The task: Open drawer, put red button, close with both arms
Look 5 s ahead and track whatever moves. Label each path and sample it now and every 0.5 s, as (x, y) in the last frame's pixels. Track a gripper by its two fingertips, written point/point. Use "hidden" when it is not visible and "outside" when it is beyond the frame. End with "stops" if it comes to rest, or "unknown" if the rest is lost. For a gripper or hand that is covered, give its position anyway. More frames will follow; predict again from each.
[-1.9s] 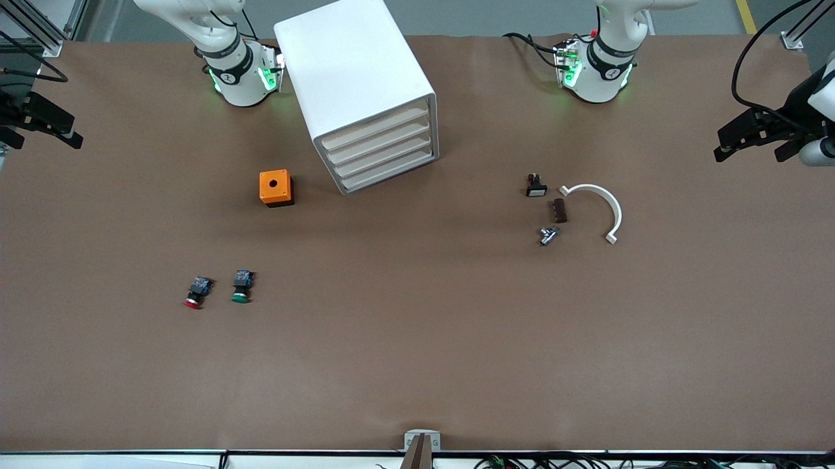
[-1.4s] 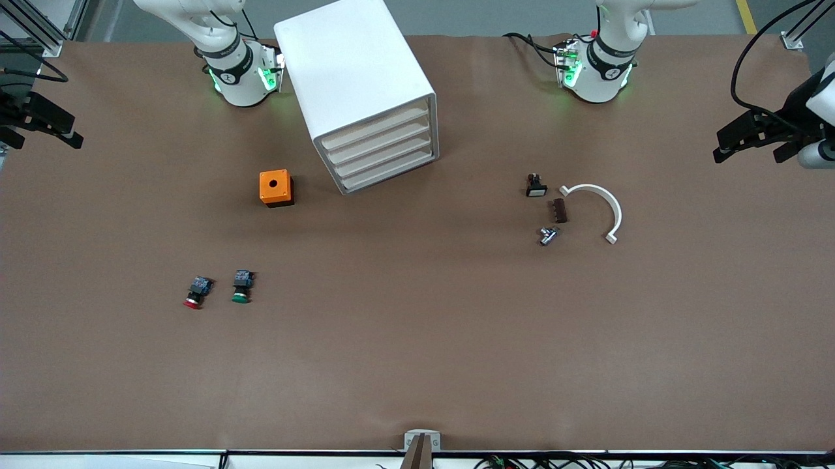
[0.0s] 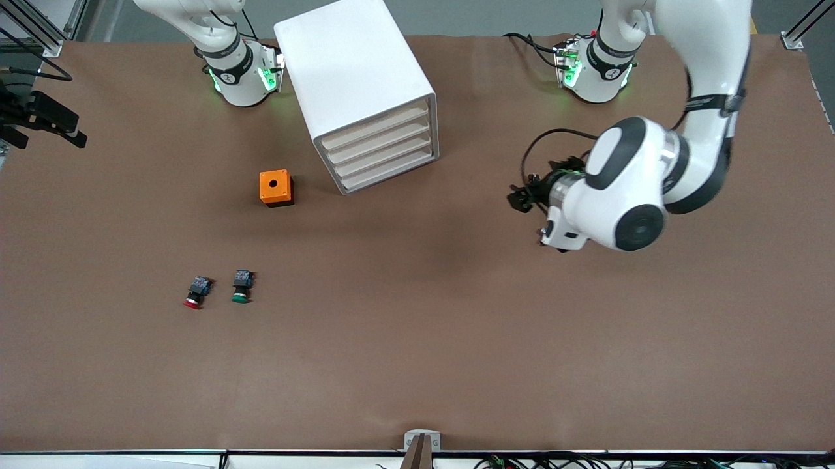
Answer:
white cabinet drawer: (356, 77) (356, 77) (356, 77) (356, 77) (356, 77) (356, 77) (359, 85) (370, 116) (382, 141) stops
robot's left gripper: (513, 188)/(548, 165) (451, 179)/(471, 147) (432, 168)/(438, 139) (413, 149)/(417, 128) (406, 141)/(408, 125) (399, 130)/(400, 124) (400, 130)/(400, 126) (410, 149)/(410, 145) (423, 176)/(423, 171) (424, 183)/(425, 172) (422, 202)/(429, 173)
robot's right gripper: (29, 144)/(84, 143) (34, 144)/(89, 142) (31, 145)/(86, 143) (29, 149)/(84, 147) (98, 239)/(143, 238) (154, 276)/(191, 286) (162, 298)/(194, 308) (178, 291)/(208, 300) (188, 288)/(208, 294) (195, 286)/(208, 290) (205, 270)/(219, 277)

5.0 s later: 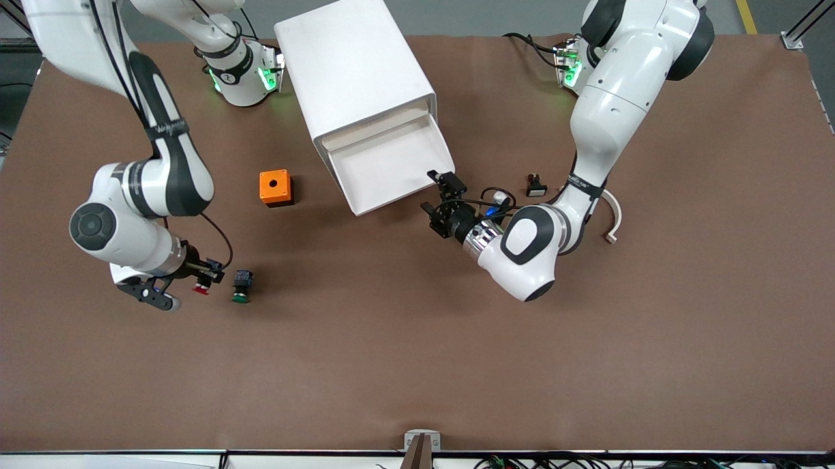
red push button: (206, 278) (256, 237) (329, 197) (361, 178) (384, 167) (395, 166) (396, 169) (395, 171) (395, 172) (394, 173) hidden
white cabinet drawer: (384, 146) (384, 146) (384, 146) (384, 146) (384, 146) (384, 146) (384, 146) (384, 146) (384, 146) (384, 146) (375, 125)
robot's left gripper: (422, 202)/(429, 173) (429, 218)/(445, 185) (440, 227)/(464, 197) (449, 247)/(477, 219) (450, 257)/(480, 233) (440, 255)/(473, 235) (424, 244)/(458, 227) (421, 246)/(453, 227) (422, 246)/(454, 227) (404, 229)/(437, 213) (378, 199)/(412, 187)
robot's right gripper: (205, 270)/(219, 277) (258, 227)/(271, 237) (333, 186)/(344, 199) (373, 164)/(381, 177) (393, 158)/(400, 171) (405, 157)/(411, 170) (403, 159)/(409, 172) (397, 159)/(407, 181) (357, 157)/(385, 182) (270, 171)/(310, 189) (165, 194)/(213, 200)

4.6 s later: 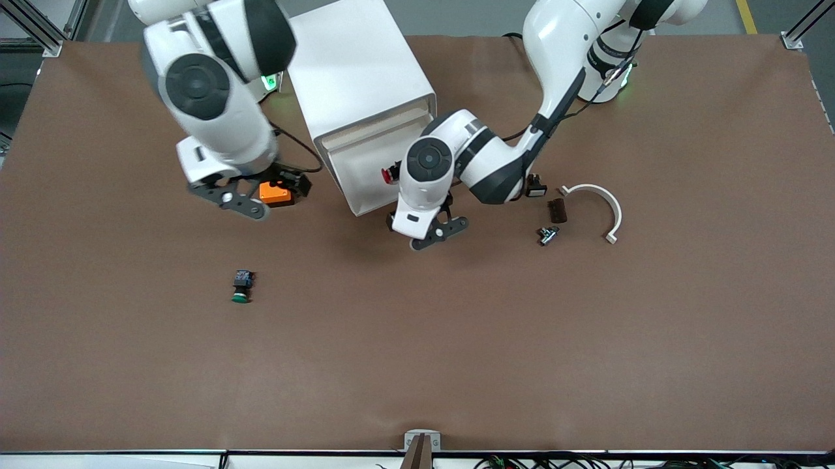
white cabinet drawer: (384, 146) (373, 121) (363, 96) (357, 79) stops
robot's left gripper: (400, 225)/(433, 210) (377, 197)/(411, 185) (368, 177)/(401, 166) (361, 164)/(393, 151) (360, 161)/(391, 147) (365, 174)/(397, 157) (449, 174)/(489, 166) (578, 162)/(621, 166) (633, 161)/(677, 161) (674, 167)/(725, 166) (700, 167)/(751, 168)
robot's right gripper: (256, 174)/(298, 191) (151, 195)/(200, 200) (92, 198)/(142, 196) (73, 196)/(123, 195) (71, 195)/(122, 195) (47, 189)/(101, 189) (22, 175)/(77, 179) (17, 163)/(74, 161) (23, 147)/(79, 147) (19, 152)/(75, 152) (14, 152)/(71, 152)

